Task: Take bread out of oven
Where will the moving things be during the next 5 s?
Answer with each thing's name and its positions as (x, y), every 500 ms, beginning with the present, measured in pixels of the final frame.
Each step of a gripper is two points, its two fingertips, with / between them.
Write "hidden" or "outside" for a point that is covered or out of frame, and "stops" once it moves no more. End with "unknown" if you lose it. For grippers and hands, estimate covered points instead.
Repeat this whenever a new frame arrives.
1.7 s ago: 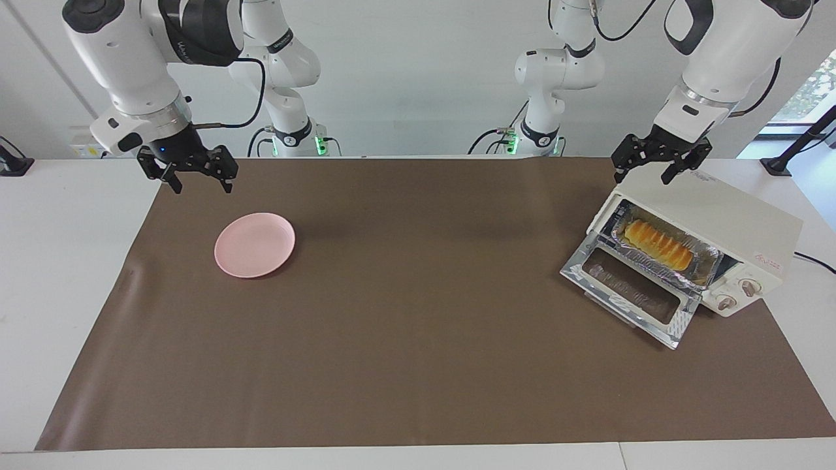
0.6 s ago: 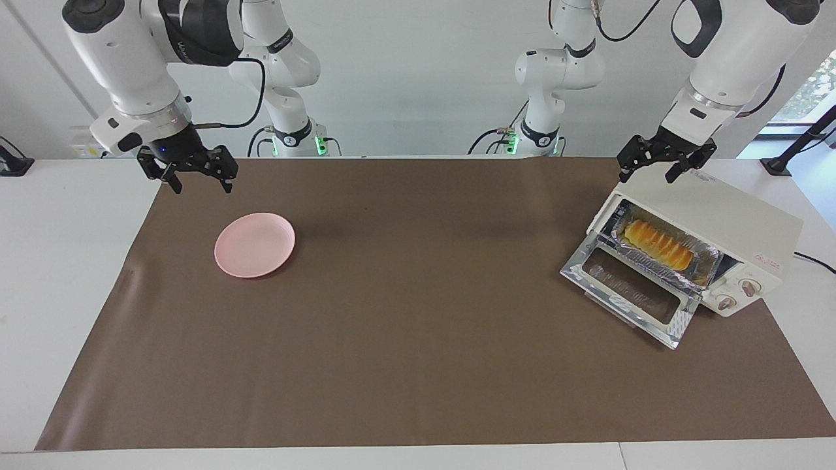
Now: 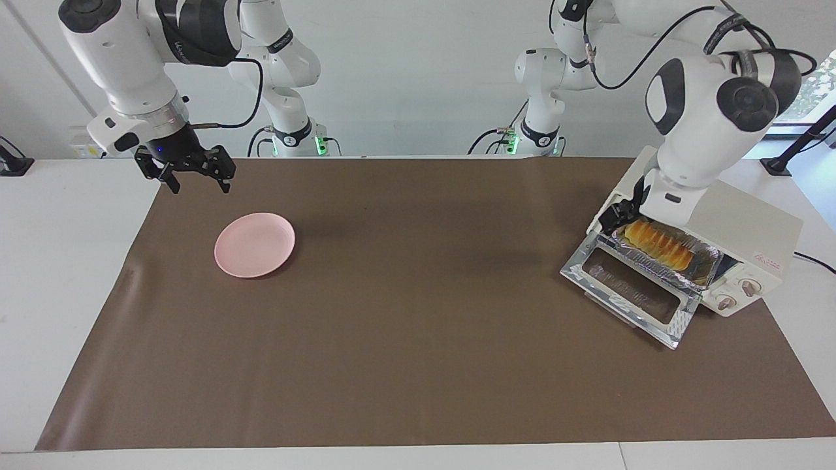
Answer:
foil tray: (662, 247) (662, 247) (662, 247) (662, 247) (662, 247) (662, 247) (662, 247) (663, 249) (664, 252) (623, 261) (544, 273)
yellow ridged bread loaf: (657, 244) (657, 244) (657, 244) (657, 244) (657, 244) (657, 244) (657, 244) (657, 246) (657, 250) (615, 260) (539, 271)
robot's left gripper: (611, 231)/(651, 218) (627, 271)/(657, 245) (635, 278)/(660, 249) (637, 282)/(660, 254) (638, 286)/(660, 258) (637, 286)/(655, 260) (641, 282)/(654, 265) (645, 275)/(652, 266) (647, 272)/(648, 272) (602, 281)/(603, 280) (526, 283)/(527, 282)

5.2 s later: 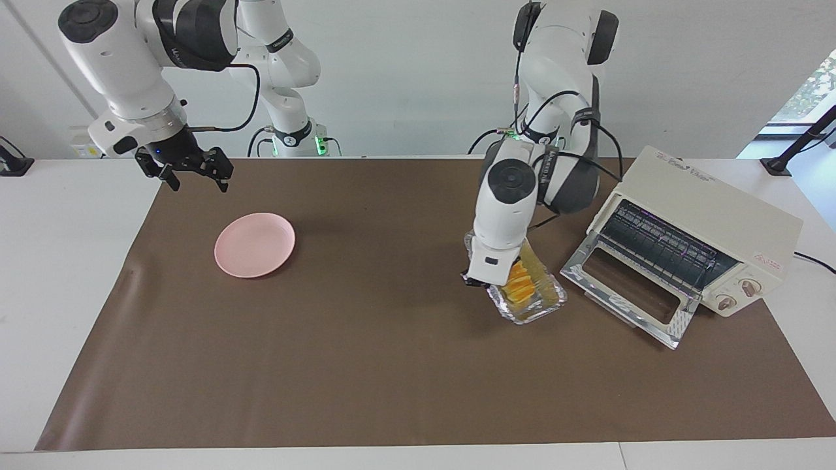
foil tray: (515, 277) (480, 269) (452, 264) (443, 265) (411, 252) (410, 253) (409, 257) stops
yellow ridged bread loaf: (512, 274) (476, 267) (447, 261) (442, 262) (414, 250) (411, 252) (411, 257) stops
robot's left gripper: (489, 286)/(490, 285) (430, 272)/(431, 272) (420, 268)/(420, 268) (412, 268)/(413, 268) (382, 252)/(383, 252) (380, 256)/(381, 256) (380, 263)/(381, 263) (372, 264)/(391, 264) (376, 265)/(412, 262) (427, 266)/(467, 257) (508, 251)/(547, 236)
robot's right gripper: (179, 188)/(224, 189) (179, 188)/(224, 189) (176, 193)/(220, 196) (172, 196)/(216, 201) (171, 198)/(215, 202) (170, 200)/(215, 204) (173, 202)/(217, 206) (175, 205)/(219, 209) (195, 210)/(239, 211) (248, 228)/(291, 223) (312, 257)/(351, 247)

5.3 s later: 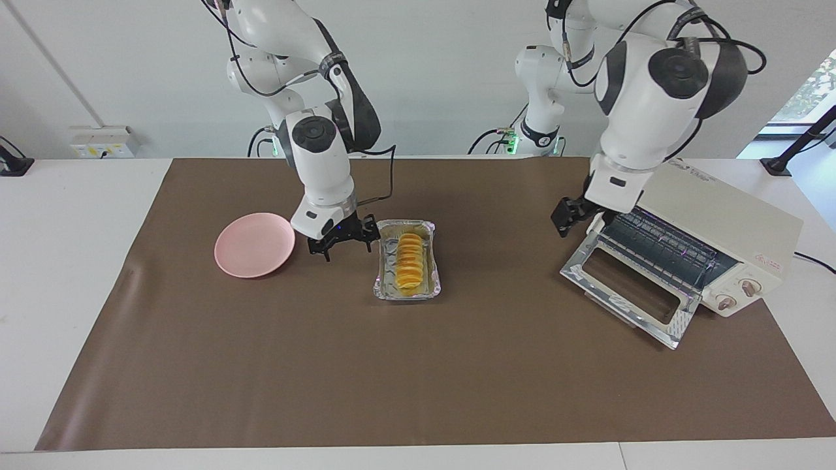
foil tray: (406, 260) (406, 260) (406, 260) (406, 260) (396, 264) (333, 278) (265, 299) (233, 309) (232, 309) (231, 317) (231, 319)
yellow ridged bread loaf: (410, 262) (410, 262) (410, 262) (410, 262) (400, 265) (337, 279) (273, 300) (242, 309) (241, 311) (241, 317) (240, 319)
robot's left gripper: (578, 228)/(619, 217) (614, 195)/(657, 189) (614, 178)/(656, 175) (617, 184)/(660, 183) stops
robot's right gripper: (333, 259)/(370, 251) (358, 263)/(393, 259) (359, 263)/(391, 262) (374, 265)/(384, 265) (375, 266)/(376, 266) (295, 281)/(296, 281) (232, 302)/(233, 302) (202, 314)/(203, 314) (206, 313)/(206, 313) (202, 313)/(212, 311) (186, 318)/(226, 310)

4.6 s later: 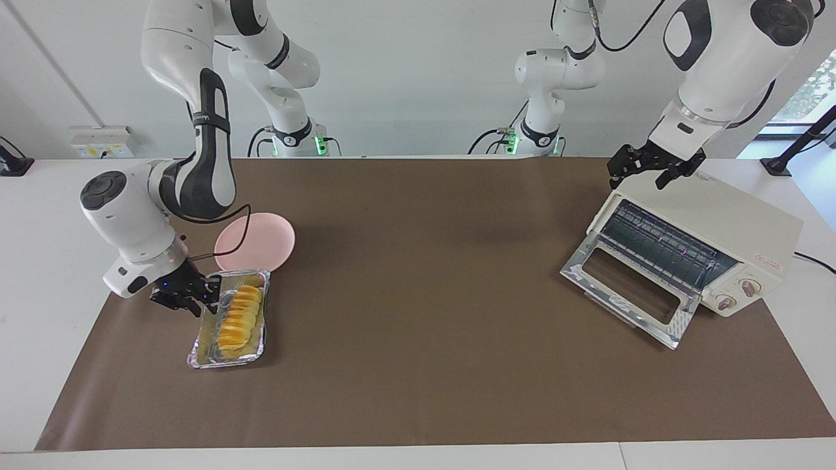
yellow ridged bread loaf: (240, 319) (240, 319) (240, 319) (240, 319) (239, 308) (236, 293) (245, 238) (262, 214) (257, 218) (253, 240) (256, 243)
robot's right gripper: (199, 314)/(214, 311) (189, 319)/(231, 311) (205, 323)/(245, 316) (226, 322)/(257, 317) (239, 321)/(243, 320) (231, 296)/(235, 296) (242, 242)/(244, 241) (259, 218)/(262, 218) (251, 230)/(254, 229) (251, 243)/(254, 242) (242, 244)/(261, 242)

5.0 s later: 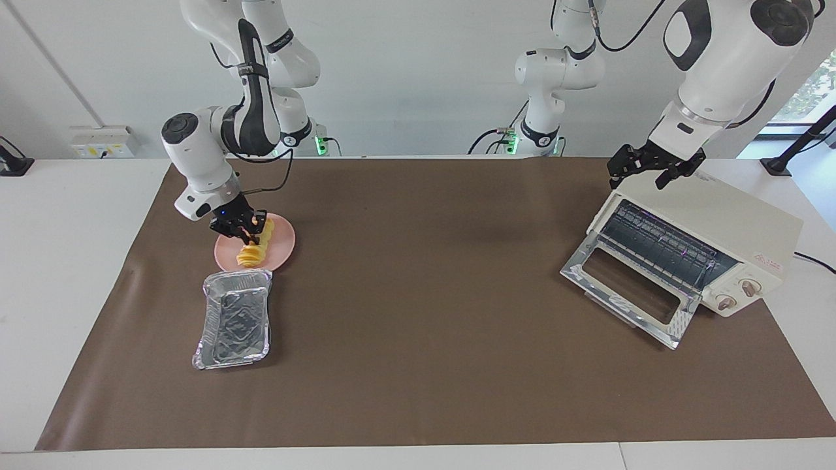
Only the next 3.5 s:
robot's right gripper: (241, 244)/(261, 241) (207, 240)/(246, 233) (175, 205)/(219, 200) (165, 167)/(211, 165) stops

